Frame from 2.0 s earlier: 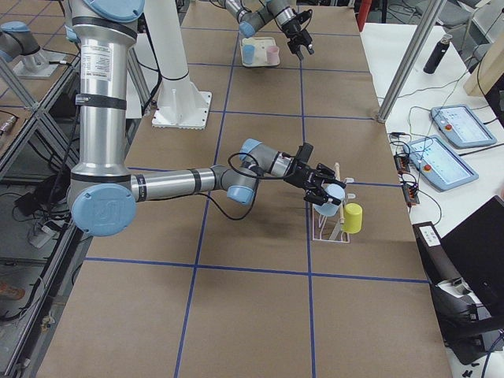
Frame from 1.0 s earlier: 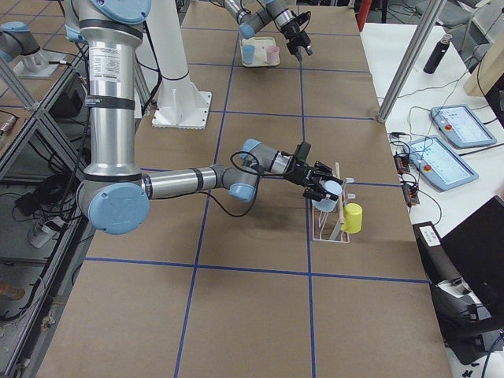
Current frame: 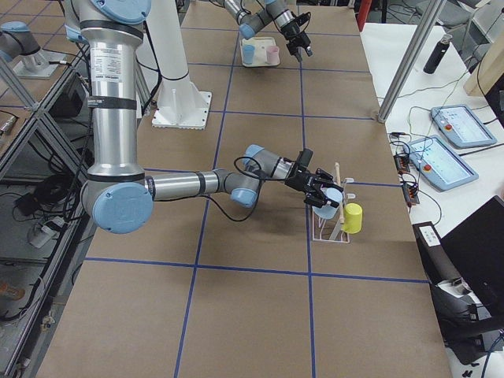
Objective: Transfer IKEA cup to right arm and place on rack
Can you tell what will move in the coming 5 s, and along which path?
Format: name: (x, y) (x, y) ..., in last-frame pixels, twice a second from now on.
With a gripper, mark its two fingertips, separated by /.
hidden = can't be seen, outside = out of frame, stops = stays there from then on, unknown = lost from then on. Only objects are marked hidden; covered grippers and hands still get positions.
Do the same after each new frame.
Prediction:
light blue cup: (328, 203) (326, 207) (323, 212) stops
robot's left gripper: (301, 61)/(309, 56) (301, 61)/(309, 56) (301, 60)/(310, 55) (308, 40)/(316, 37) (297, 23)/(302, 25) (282, 28)/(284, 35) (272, 39)/(274, 47) (270, 41)/(271, 49) (269, 46)/(270, 52) (268, 50)/(268, 52) (272, 42)/(272, 43)
robot's right gripper: (342, 192)/(339, 205) (341, 192)/(336, 209) (341, 181)/(336, 201) (334, 149)/(330, 172) (321, 123)/(317, 146) (311, 97)/(306, 120) (307, 92)/(303, 114) stops

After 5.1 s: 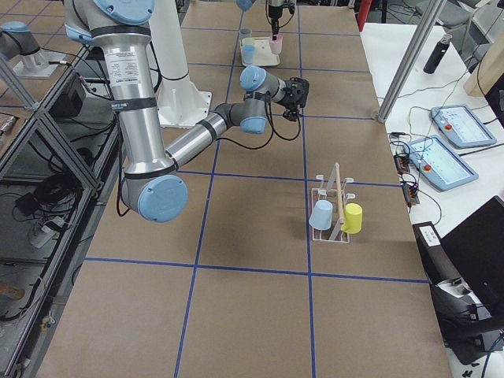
pink cup: (276, 44) (287, 41) (298, 37) (309, 33) (307, 39) (304, 46) (303, 49) (302, 50) (301, 51) stops
robot's left gripper: (274, 39)/(274, 40) (292, 31)/(292, 32) (303, 38)/(304, 38) (304, 39)/(304, 39) (300, 38)/(301, 38) (293, 46)/(293, 46) (293, 51)/(293, 50) (292, 52)/(292, 52) (290, 53)/(290, 53) (288, 56)/(288, 55) (288, 57)/(288, 56)
robot's right gripper: (306, 93)/(302, 115) (307, 85)/(302, 107) (310, 69)/(303, 91) (305, 43)/(297, 65) (299, 39)/(291, 60) (304, 39)/(295, 59) (304, 40)/(295, 60) stops

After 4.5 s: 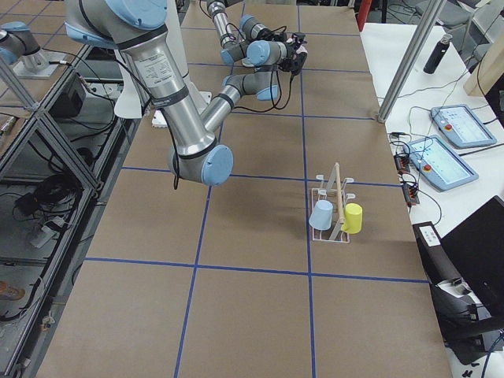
pink cup: (299, 54) (300, 54) (301, 54) (318, 64) (342, 77) (364, 107) (379, 138) (379, 173) (371, 181) (362, 187) (356, 191)
robot's left gripper: (288, 56)/(288, 55) (288, 57)/(288, 56) (284, 62)/(290, 51) (280, 64)/(290, 45) (285, 66)/(294, 48) (296, 64)/(303, 53) (296, 60)/(302, 56) stops
robot's right gripper: (304, 42)/(295, 62) (304, 43)/(296, 62) (305, 45)/(298, 60) (319, 51)/(313, 67) (347, 68)/(343, 85) (375, 91)/(372, 108) (391, 139)/(388, 152) (390, 168)/(387, 179) (380, 179)/(377, 190) (369, 182)/(367, 192) (364, 186)/(361, 197)

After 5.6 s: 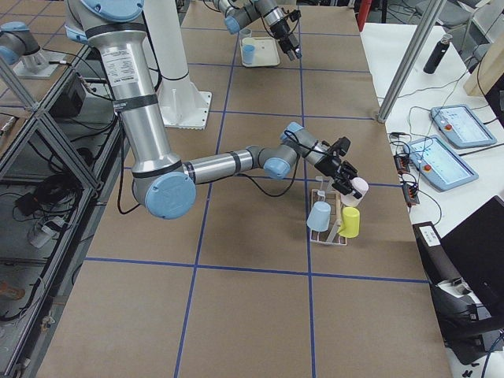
pink cup: (354, 192) (352, 195) (350, 199) stops
robot's left gripper: (293, 60)/(299, 58) (293, 60)/(299, 58) (293, 60)/(299, 58) (293, 60)/(299, 57) (297, 52)/(304, 49) (297, 34)/(302, 36) (282, 20)/(283, 27) (269, 10)/(267, 19) (261, 13)/(259, 21) (254, 13)/(253, 20) (252, 16)/(250, 23)
robot's right gripper: (363, 186)/(360, 197) (362, 187)/(359, 197) (361, 188)/(357, 200) (361, 182)/(357, 197) (364, 145)/(363, 165) (348, 107)/(344, 130) (335, 78)/(329, 101) (321, 64)/(315, 87) (317, 65)/(311, 87) stops

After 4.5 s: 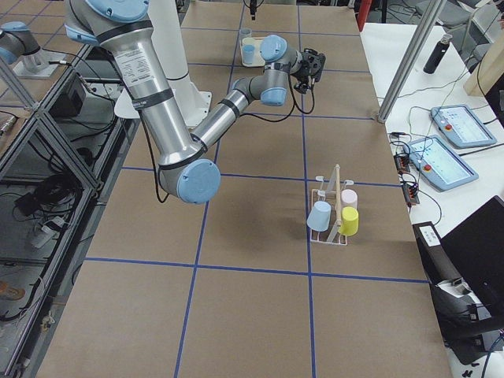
grey cup: (245, 36) (245, 36) (245, 36) (245, 36) (245, 36) (245, 36) (248, 34) (255, 33) (274, 36) (293, 38) (309, 41)
robot's left gripper: (254, 13)/(253, 20) (252, 16)/(250, 23) (249, 21)/(247, 28) (251, 23)/(249, 31) (250, 26)/(248, 32) (249, 29)/(248, 33) (248, 30)/(248, 31) (254, 23)/(254, 24) (281, 18)/(281, 18) (303, 21)/(303, 21) (303, 39)/(304, 39)

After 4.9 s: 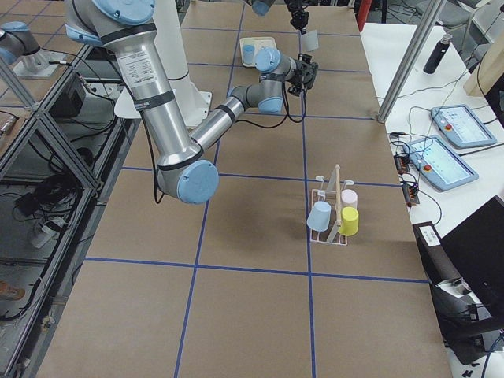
grey cup: (310, 41) (307, 43) (306, 45) (307, 50) (307, 54) (303, 60) (300, 63) (298, 66) (297, 69) (299, 70) (306, 77)
robot's left gripper: (304, 37)/(304, 37) (299, 47)/(299, 46) (298, 48)/(298, 48) (302, 54)/(302, 54) (300, 59)/(300, 58) (294, 64)/(294, 63) (290, 68)/(291, 68) (288, 71)/(288, 71) (287, 73)/(287, 73) (285, 75)/(288, 69) (283, 76)/(291, 58)
robot's right gripper: (311, 67)/(304, 89) (306, 58)/(300, 80) (301, 65)/(296, 85) (303, 70)/(298, 90) (304, 62)/(298, 81) (304, 62)/(298, 80) (303, 62)/(297, 81) (303, 63)/(297, 81) (303, 63)/(298, 80) (304, 65)/(299, 78) (315, 66)/(311, 81)

